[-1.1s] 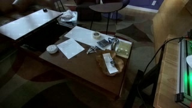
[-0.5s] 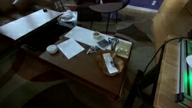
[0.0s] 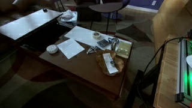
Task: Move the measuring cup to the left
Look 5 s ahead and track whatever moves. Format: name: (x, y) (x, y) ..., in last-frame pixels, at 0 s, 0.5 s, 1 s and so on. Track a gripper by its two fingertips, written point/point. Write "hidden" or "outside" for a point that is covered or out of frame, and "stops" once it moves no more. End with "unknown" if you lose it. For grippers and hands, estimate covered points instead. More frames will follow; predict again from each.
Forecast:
gripper: outside outside (150, 11)/(144, 14) (145, 17)/(139, 20) (139, 43)/(134, 46) (136, 45)/(131, 47) (129, 52)/(122, 55) (126, 57)/(119, 60) (124, 57)/(116, 60) (123, 59)/(115, 62) (121, 61)/(114, 63)

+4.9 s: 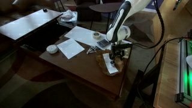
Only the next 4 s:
metal measuring cup: (112, 62) (112, 62) (111, 61) (108, 60) (104, 59) (99, 59) (94, 66) (93, 67) (92, 72)
gripper: (121, 60)/(114, 63) (118, 62)/(115, 63) (115, 62)/(115, 62) (111, 59)/(111, 60) (108, 60)/(108, 60) (103, 59)/(103, 59) (98, 64)/(98, 65) (97, 66)/(97, 66) (96, 71)/(96, 71)

